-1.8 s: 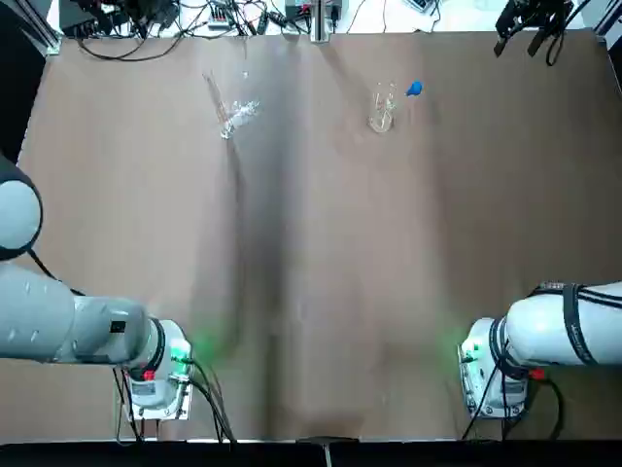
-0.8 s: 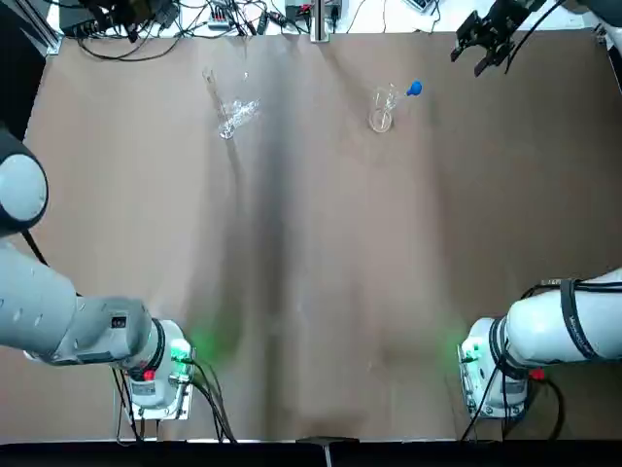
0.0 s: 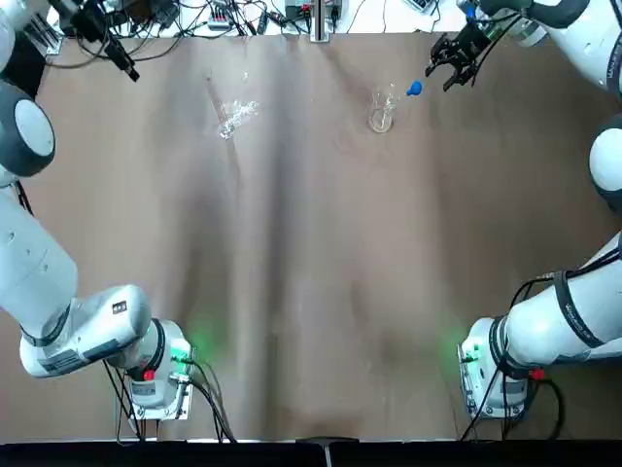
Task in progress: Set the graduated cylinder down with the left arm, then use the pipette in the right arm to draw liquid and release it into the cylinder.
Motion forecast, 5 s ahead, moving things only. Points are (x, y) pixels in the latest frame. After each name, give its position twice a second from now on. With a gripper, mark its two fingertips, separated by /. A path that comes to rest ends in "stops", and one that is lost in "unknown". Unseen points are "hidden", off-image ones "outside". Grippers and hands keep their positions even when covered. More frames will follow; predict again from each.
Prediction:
glass graduated cylinder: (218, 105) (218, 105) (218, 105) (218, 105) (218, 105) (218, 103) (219, 100) (221, 99) (226, 94) (254, 84) (283, 93)
left gripper: (131, 67)/(136, 80) (177, 83)/(174, 103) (206, 98)/(204, 123) (216, 99)/(214, 126) (223, 99)/(222, 124) (227, 101)/(227, 120) (229, 105)/(228, 116) (231, 105)/(230, 115) (236, 100)/(235, 111) (262, 89)/(261, 100) (291, 99)/(290, 110)
right gripper: (427, 76)/(445, 90) (417, 79)/(433, 94) (410, 88)/(426, 101) (410, 85)/(424, 97) (412, 85)/(421, 95) (413, 86)/(419, 94) (414, 85)/(419, 92) (414, 84)/(419, 91) (415, 84)/(420, 91) (416, 81)/(421, 87) (412, 81)/(417, 86)

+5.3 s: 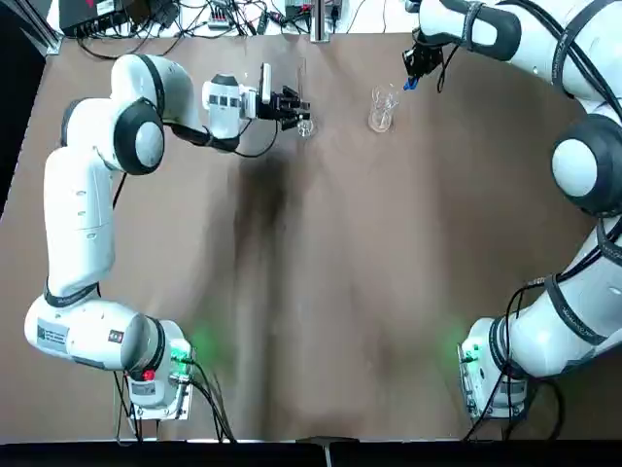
glass graduated cylinder: (303, 98) (307, 112) stops
left gripper: (310, 106)/(309, 117) (314, 118)/(313, 129) (316, 120)/(316, 131) (310, 111)/(310, 138) (283, 101)/(283, 127) (242, 64)/(242, 87) (209, 47)/(212, 65) (171, 41)/(182, 52) (128, 43)/(154, 52) (112, 45)/(144, 50) (113, 46)/(149, 46)

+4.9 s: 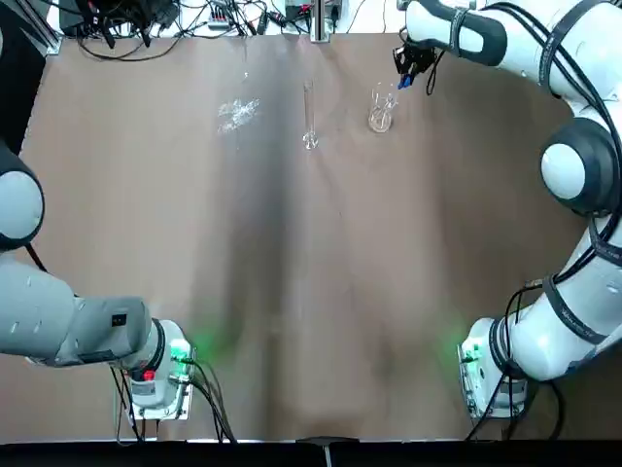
glass pipette with blue bulb: (393, 96) (397, 91) (399, 87) (399, 82) (398, 75) (402, 70) (404, 63) (401, 58) (393, 55) (383, 52) (371, 51)
left gripper: (112, 47)/(148, 46) (115, 46)/(152, 46) (116, 46)/(153, 46) (120, 47)/(157, 47) (122, 51)/(158, 52) (124, 53)/(160, 54) (125, 49)/(161, 50) (125, 48)/(161, 49) (124, 47)/(160, 48) stops
right gripper: (402, 79)/(409, 83) (409, 73)/(415, 77) (410, 69)/(417, 74) (411, 64)/(418, 69) (410, 56)/(417, 62) (415, 51)/(422, 58) (417, 44)/(424, 51) (415, 39)/(423, 46) (408, 36)/(416, 43) (400, 33)/(408, 41) (390, 32)/(398, 40)

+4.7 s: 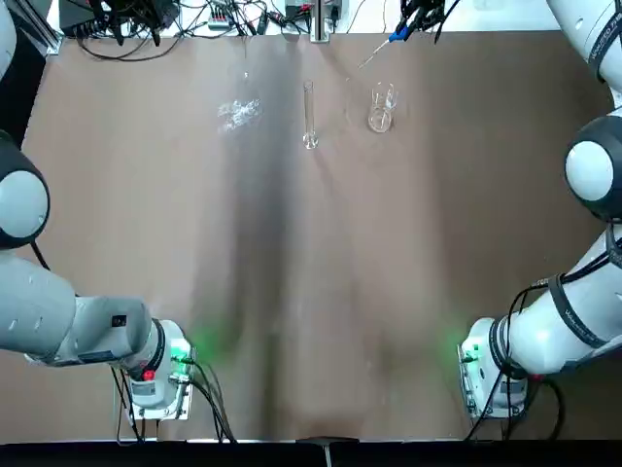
glass pipette with blue bulb: (378, 51) (365, 51) (352, 51) (345, 52) (341, 52) (337, 52) (337, 54) stops
right gripper: (397, 32)/(404, 40) (384, 32)/(392, 40) (371, 31)/(379, 40) (364, 31)/(372, 40) (360, 32)/(367, 40) (355, 32)/(363, 41) (355, 34)/(363, 43) (354, 37)/(362, 46) stops

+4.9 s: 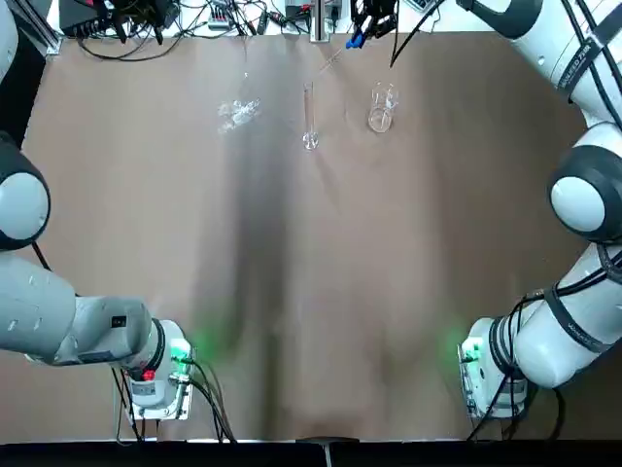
glass pipette with blue bulb: (335, 57) (333, 58) (334, 58) (334, 58) (334, 58) (333, 58) (334, 58) (335, 58) (336, 57) (345, 52) (356, 46)
left gripper: (121, 43)/(160, 44) (121, 36)/(160, 30) stops
right gripper: (352, 39)/(360, 48) (351, 42)/(357, 49) (352, 42)/(357, 48) (352, 41)/(358, 48) (353, 41)/(358, 48) (352, 43)/(358, 50) (352, 43)/(358, 50) (354, 42)/(359, 49) (355, 40)/(361, 48) (365, 36)/(370, 43) (377, 31)/(382, 37)

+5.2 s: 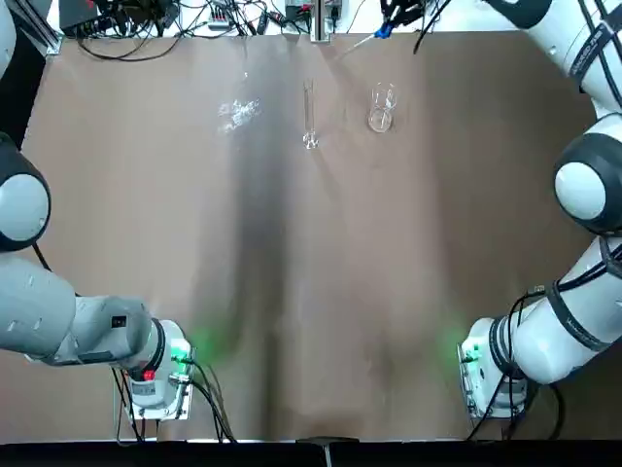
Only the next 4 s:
glass pipette with blue bulb: (361, 44) (379, 49) (398, 54) (415, 59) (412, 68) (409, 78) (405, 88) (399, 100) (399, 100)
right gripper: (382, 29)/(387, 35) (401, 33)/(406, 39) (419, 36)/(425, 42) (436, 40)/(442, 46) (431, 49)/(437, 55) (425, 58)/(432, 63) (419, 67)/(428, 70) (411, 67)/(429, 66) (412, 52)/(434, 51)

